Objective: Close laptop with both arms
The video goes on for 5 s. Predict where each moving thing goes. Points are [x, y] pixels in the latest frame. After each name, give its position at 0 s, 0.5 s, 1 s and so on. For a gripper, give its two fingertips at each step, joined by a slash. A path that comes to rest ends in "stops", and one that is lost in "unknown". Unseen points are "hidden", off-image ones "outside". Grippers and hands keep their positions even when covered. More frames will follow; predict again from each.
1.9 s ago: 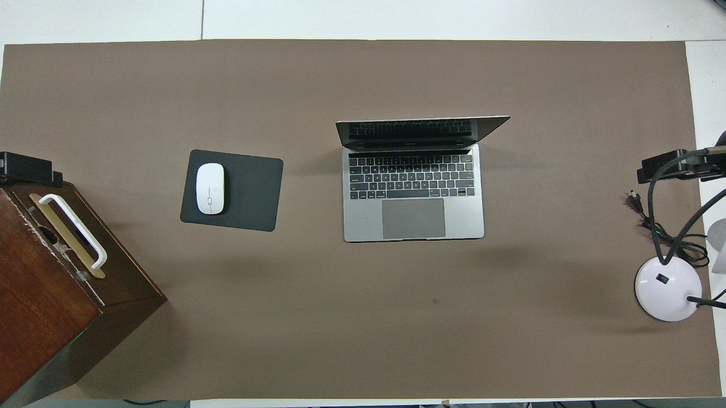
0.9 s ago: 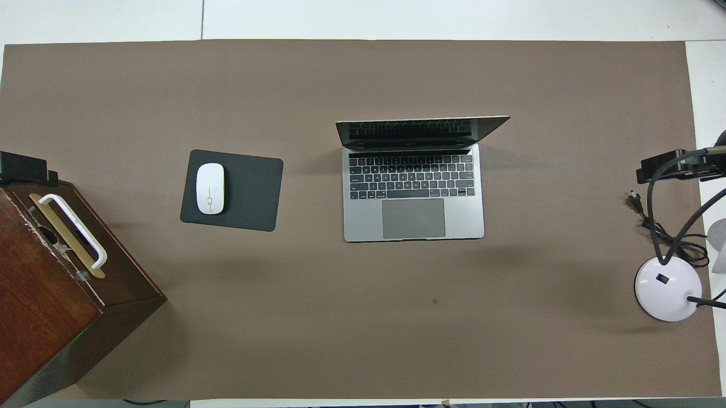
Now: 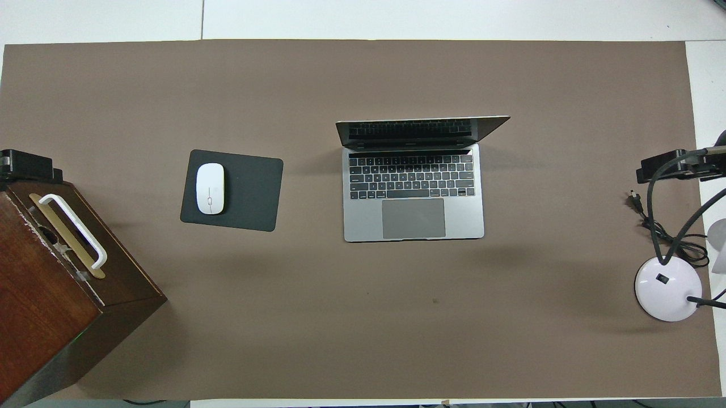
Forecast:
robot's left gripper: [55, 176]/outside [27, 170]/[25, 170] [34, 154]/[33, 154] [90, 154]/[89, 154] [169, 188]/[168, 188] [238, 214]/[238, 214] [291, 218]/[291, 217] [322, 224]/[322, 224] [349, 229]/[348, 229] [356, 224]/[355, 224] [352, 221]/[351, 221]
robot's right gripper: [700, 174]/[641, 176] [684, 171]/[648, 173] [667, 165]/[666, 165] [671, 146]/[670, 146] [663, 87]/[662, 87] [560, 42]/[559, 42] [472, 57]/[471, 57] [452, 70]/[452, 70] [451, 77]/[450, 77] [426, 87]/[426, 87] [443, 79]/[442, 79]

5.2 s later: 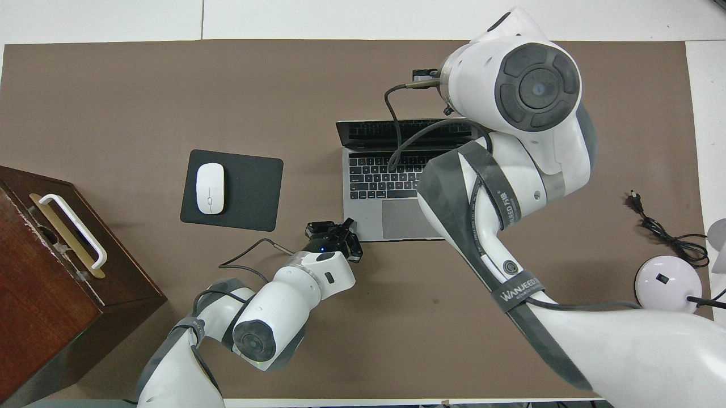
robot's right gripper: [442, 76]/[441, 76] [434, 76]/[434, 76] [427, 86]/[427, 86] [429, 97]/[428, 97] [430, 115]/[430, 116] [428, 133]/[427, 133] [426, 153]/[425, 153] [424, 180]/[424, 180] [426, 201]/[426, 202] [426, 205]/[426, 205] [422, 208]/[422, 208]

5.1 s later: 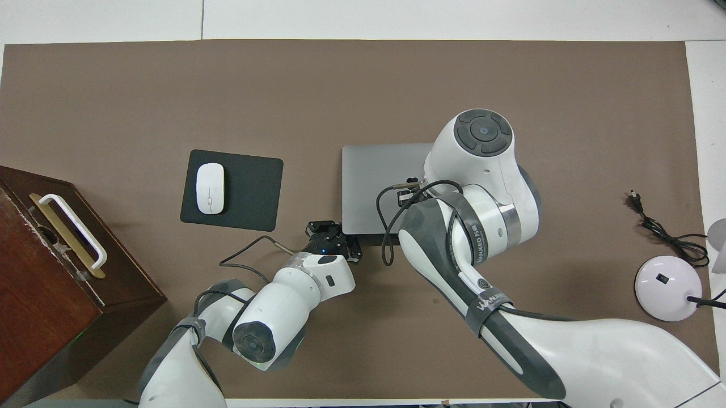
robot's left gripper: [350, 220]/[350, 219] [350, 220]/[350, 219] [350, 220]/[350, 219] [350, 219]/[349, 219] [343, 213]/[342, 213] [337, 213]/[337, 213] [329, 219]/[329, 219] [309, 230]/[309, 229] [258, 229]/[258, 228] [180, 219]/[179, 218] [83, 218]/[77, 218]
robot's right gripper: [422, 209]/[422, 209] [422, 210]/[422, 210] [423, 212]/[423, 212] [428, 209]/[427, 209] [486, 154]/[486, 154] [585, 102]/[562, 105] [678, 75]/[614, 83] [719, 97]/[651, 104] outside/[662, 169] outside/[689, 190] outside/[678, 190]

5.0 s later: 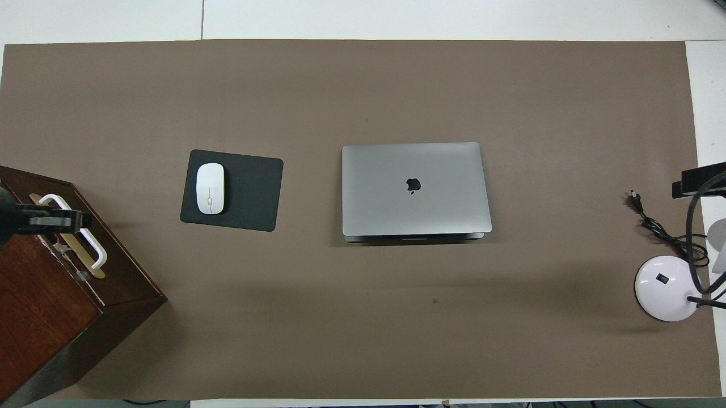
robot's left gripper: [84, 218]/[79, 218] [43, 202]/outside [44, 172]/outside [55, 164]/outside [54, 165]/outside [49, 164]/outside [50, 180]/outside [50, 186]/outside [57, 185]/outside [58, 186]/outside [53, 187]/outside
robot's right gripper: outside/[678, 190] outside/[685, 179] outside/[674, 178] outside/[666, 176] outside/[664, 172] outside/[667, 164] outside/[667, 165] stops

